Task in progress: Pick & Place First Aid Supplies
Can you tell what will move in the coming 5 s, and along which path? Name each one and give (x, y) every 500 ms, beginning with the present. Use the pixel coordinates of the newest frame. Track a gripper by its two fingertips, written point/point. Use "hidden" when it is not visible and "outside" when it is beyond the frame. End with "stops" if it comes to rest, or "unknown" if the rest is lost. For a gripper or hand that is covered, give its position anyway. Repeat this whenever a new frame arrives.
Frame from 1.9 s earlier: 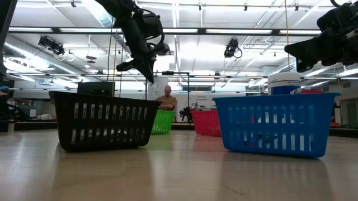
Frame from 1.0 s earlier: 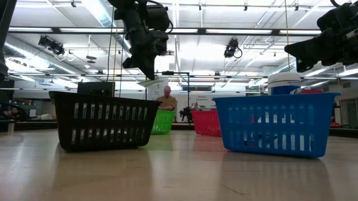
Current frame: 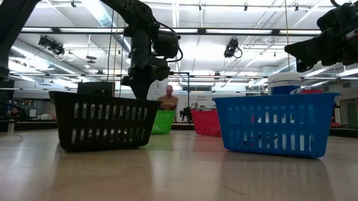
robot's left gripper: (143, 104)/(143, 104) (142, 104)/(144, 104) (141, 96)/(146, 94) (129, 96)/(140, 95) (129, 103)/(148, 102) (128, 122)/(149, 121) (132, 130)/(152, 129) (136, 130)/(148, 129) (139, 130)/(145, 129) (136, 127)/(142, 127) (139, 112)/(145, 111)

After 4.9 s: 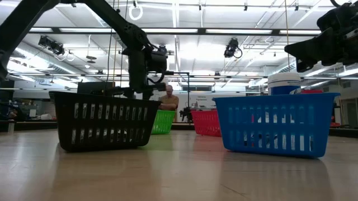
small white packet: hidden (147, 93) (153, 90) (154, 90) (154, 89) hidden hidden hidden hidden hidden hidden
robot's left gripper: (138, 115)/(144, 115) (144, 94)/(150, 93) (150, 91)/(155, 89) (151, 91)/(156, 89) (151, 92)/(156, 90) (145, 92)/(150, 90) (142, 93)/(152, 89) (137, 96)/(150, 91) (130, 97)/(145, 95) (129, 98)/(145, 96) (124, 112)/(144, 111)

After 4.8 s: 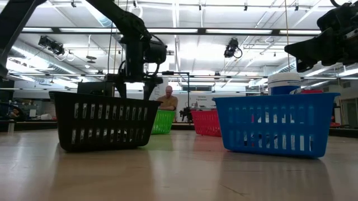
robot's left gripper: (126, 106)/(145, 105) (131, 120)/(150, 117) (129, 129)/(149, 128) (128, 131)/(148, 130) (130, 131)/(147, 130) (134, 131)/(144, 130) (136, 130)/(143, 130) (134, 120)/(141, 120) (138, 105)/(146, 104) (144, 100)/(152, 99) (145, 99)/(151, 97)

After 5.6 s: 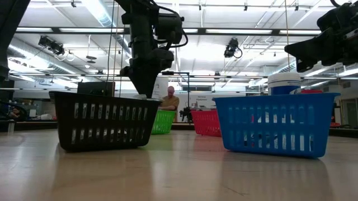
robot's left gripper: (145, 99)/(150, 97) (139, 101)/(148, 100) (137, 102)/(148, 101) (125, 104)/(139, 102) (120, 105)/(136, 104) (123, 106)/(136, 104) (123, 116)/(135, 114) (121, 122)/(133, 120) (123, 127)/(135, 126) (122, 129)/(133, 127) (123, 130)/(132, 129)

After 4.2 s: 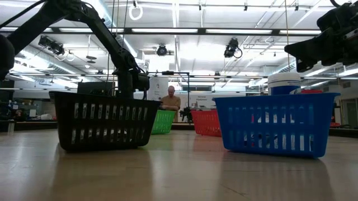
flat white packet: hidden hidden hidden hidden hidden hidden hidden (149, 93) (158, 90) (154, 91) hidden
robot's left gripper: (123, 129)/(134, 127) (122, 129)/(132, 127) (124, 130)/(131, 130) (123, 130)/(129, 130) (123, 130)/(128, 130) (124, 120)/(130, 120) (132, 104)/(139, 103) (145, 94)/(152, 92) (154, 90)/(161, 87) (150, 90)/(156, 87) (136, 102)/(143, 100)

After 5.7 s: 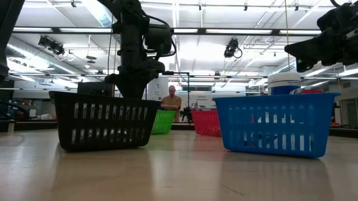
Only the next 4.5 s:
robot's left gripper: (132, 107)/(138, 106) (129, 108)/(141, 104) (135, 82)/(142, 76) (124, 78)/(124, 75) (120, 86)/(120, 85) (115, 83)/(115, 83) (103, 60)/(103, 60) (94, 41)/(93, 41) (86, 37)/(86, 37) (82, 29)/(82, 29)

